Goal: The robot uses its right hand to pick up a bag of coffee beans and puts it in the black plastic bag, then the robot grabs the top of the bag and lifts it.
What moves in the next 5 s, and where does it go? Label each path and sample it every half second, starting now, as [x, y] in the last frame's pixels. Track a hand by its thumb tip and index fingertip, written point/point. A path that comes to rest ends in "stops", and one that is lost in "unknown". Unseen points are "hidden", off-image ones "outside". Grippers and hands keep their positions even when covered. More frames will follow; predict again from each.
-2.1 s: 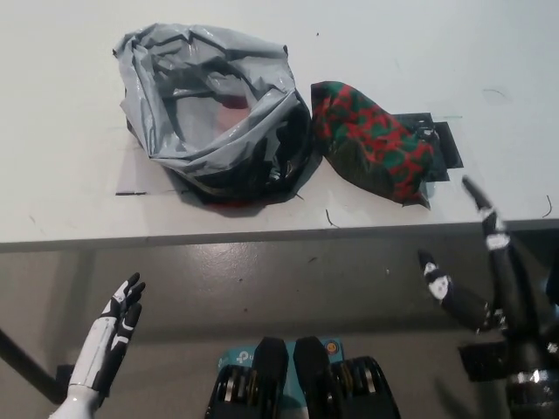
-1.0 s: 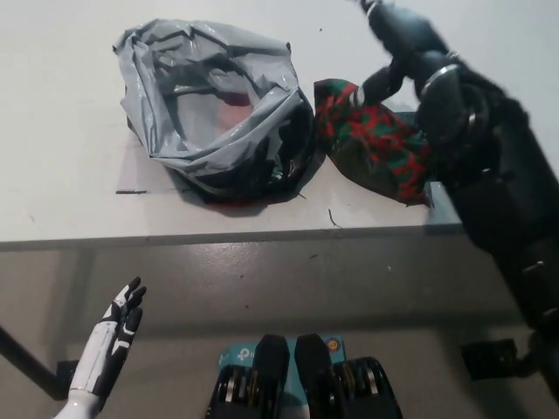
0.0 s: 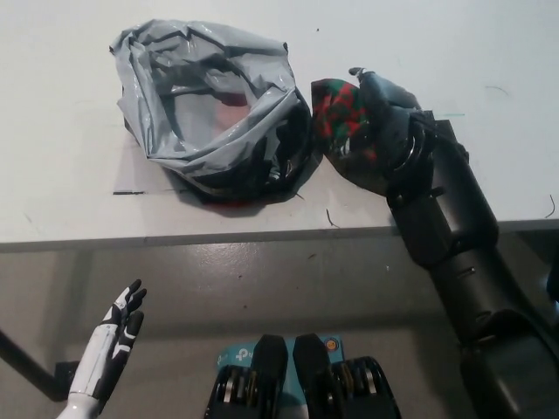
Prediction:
red and green coffee bag: [373, 141] [373, 141] [373, 141] [372, 141] [370, 137] [375, 134] [390, 134] [412, 134] [421, 123] [403, 72] [358, 3]
left robot hand: [141, 312]/[140, 280] [140, 316]/[139, 284] [141, 319]/[139, 286] [142, 318]/[141, 286] [143, 317]/[141, 284] [145, 316]/[142, 282] [150, 315]/[143, 281] stops
right robot hand: [341, 155]/[349, 72] [362, 136]/[375, 48] [360, 161]/[375, 78] [355, 169]/[369, 94] [360, 185]/[374, 111] [361, 170]/[384, 112] [374, 152]/[406, 112] [399, 136]/[433, 120] [415, 115]/[448, 120] [402, 61]/[437, 73] [384, 0]/[419, 0]

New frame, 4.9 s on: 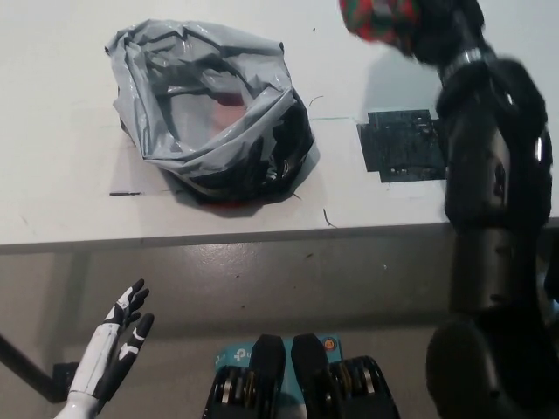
red and green coffee bag: [378, 3] [279, 2] [219, 38] [206, 58] [190, 54] [211, 127] [211, 127] [211, 127] [211, 127] [212, 127] [216, 117]
left robot hand: [150, 313]/[143, 279] [153, 313]/[144, 279] [155, 314]/[147, 280] [160, 313]/[151, 278] [163, 305]/[156, 269] [162, 301]/[156, 266] [162, 301]/[156, 265] [163, 301]/[157, 265] [163, 293]/[159, 258] [163, 291]/[160, 255] [169, 287]/[162, 251]
right robot hand: [384, 0]/[419, 0] outside [211, 22]/[246, 3] [203, 61]/[229, 13] [183, 43]/[209, 0] [190, 59]/[205, 0] [236, 64]/[245, 0] [270, 132]/[281, 55] [269, 153]/[281, 82] [286, 138]/[293, 96] [296, 98]/[300, 61]

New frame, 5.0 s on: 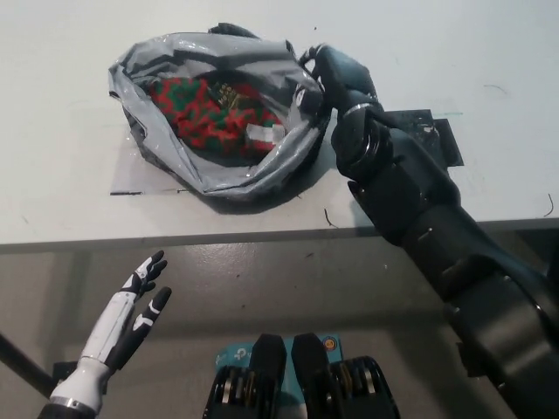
red and green coffee bag: [216, 117] [211, 113] [220, 113] [223, 107] [239, 104] stops
black and grey plastic bag: [222, 112] [224, 93] [229, 91] [229, 83] [241, 77] stops
left robot hand: [169, 287]/[162, 251] [167, 281]/[164, 245] [167, 283]/[164, 248] [170, 286]/[164, 251] [174, 287]/[164, 252] [177, 289]/[166, 253] [181, 292]/[167, 255] [179, 294]/[168, 259] [172, 294]/[168, 265] [172, 284]/[168, 256] [170, 280]/[167, 252]
right robot hand: [296, 98]/[300, 61] [285, 37]/[289, 3] [310, 36]/[313, 14] [317, 11]/[320, 0] [306, 0]/[314, 0] outside outside outside [415, 0]/[480, 0] [467, 150]/[531, 58] [432, 313]/[487, 210]

